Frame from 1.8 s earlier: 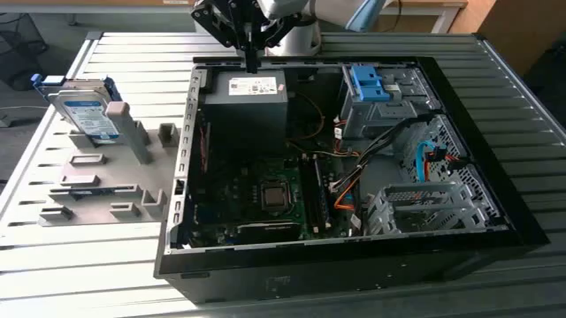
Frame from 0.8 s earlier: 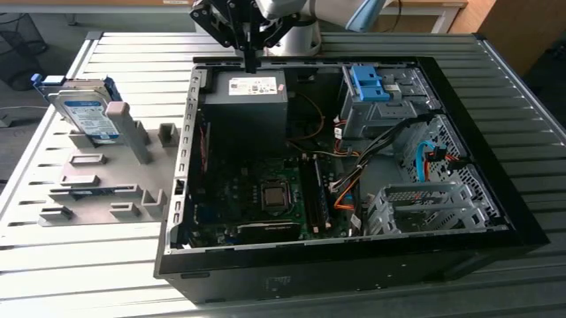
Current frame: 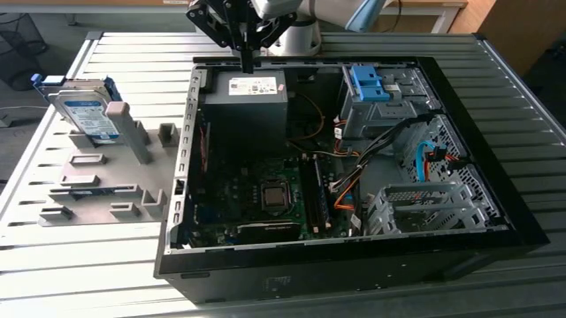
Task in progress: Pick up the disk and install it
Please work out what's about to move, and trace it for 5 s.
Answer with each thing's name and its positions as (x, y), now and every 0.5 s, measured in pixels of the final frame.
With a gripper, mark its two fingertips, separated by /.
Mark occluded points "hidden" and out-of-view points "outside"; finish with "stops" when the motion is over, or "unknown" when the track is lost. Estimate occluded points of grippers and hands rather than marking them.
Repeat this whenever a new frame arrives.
black robot gripper: (246, 72)/(251, 72) (245, 72)/(250, 72) (244, 72)/(250, 72) (242, 72)/(247, 72) (240, 72)/(245, 72) (237, 72)/(242, 72) (235, 72)/(240, 72) (232, 72)/(238, 72) (230, 72)/(235, 72) stops

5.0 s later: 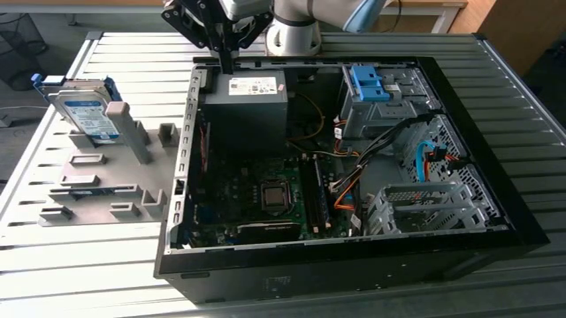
black robot gripper: (225, 72)/(231, 72) (223, 72)/(229, 72) (221, 73)/(226, 73) (219, 73)/(225, 73) (217, 73)/(222, 73) (215, 73)/(220, 73) (213, 73)/(218, 73) (211, 73)/(216, 73) (209, 74)/(214, 74) stops

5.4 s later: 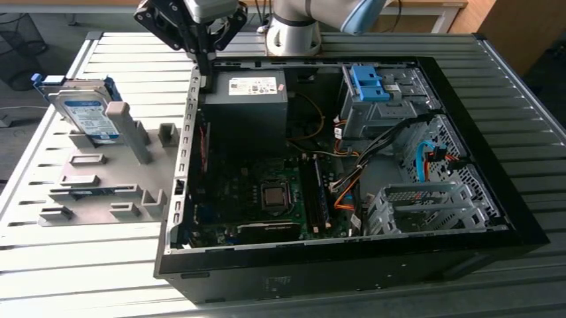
black robot gripper: (203, 74)/(209, 74) (201, 74)/(206, 74) (198, 74)/(204, 74) (196, 75)/(201, 75) (192, 75)/(198, 75) (189, 75)/(194, 75) (185, 75)/(191, 75) (182, 76)/(187, 76) (179, 76)/(184, 76) (176, 76)/(181, 76) (173, 76)/(178, 76)

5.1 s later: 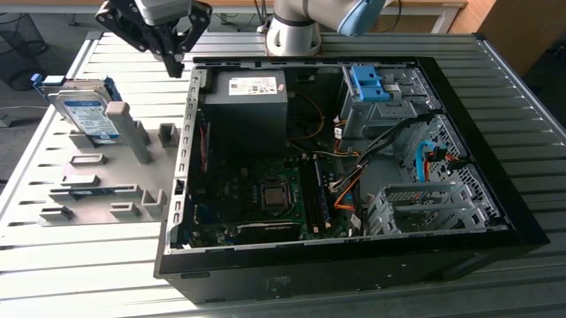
black robot gripper: (172, 76)/(178, 76) (170, 76)/(175, 76) (167, 76)/(172, 76) (164, 76)/(169, 76) (161, 77)/(167, 77) (156, 77)/(161, 77) (148, 77)/(153, 77) (140, 78)/(146, 78) (129, 77)/(134, 77) (116, 76)/(122, 76) (104, 75)/(109, 75)

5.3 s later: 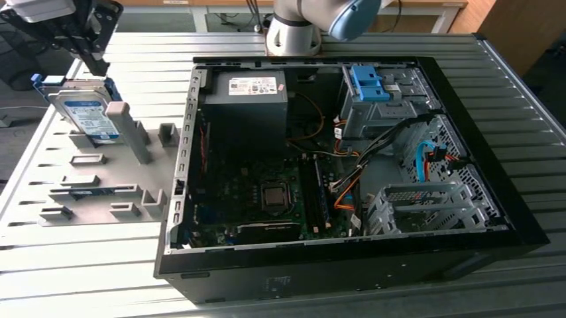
black robot gripper: (96, 74)/(102, 74) (84, 73)/(89, 73) (76, 72)/(81, 72) (69, 72)/(75, 72) (63, 72)/(68, 71) (57, 72)/(62, 71) (51, 72)/(56, 71) (47, 71)/(52, 71) stops

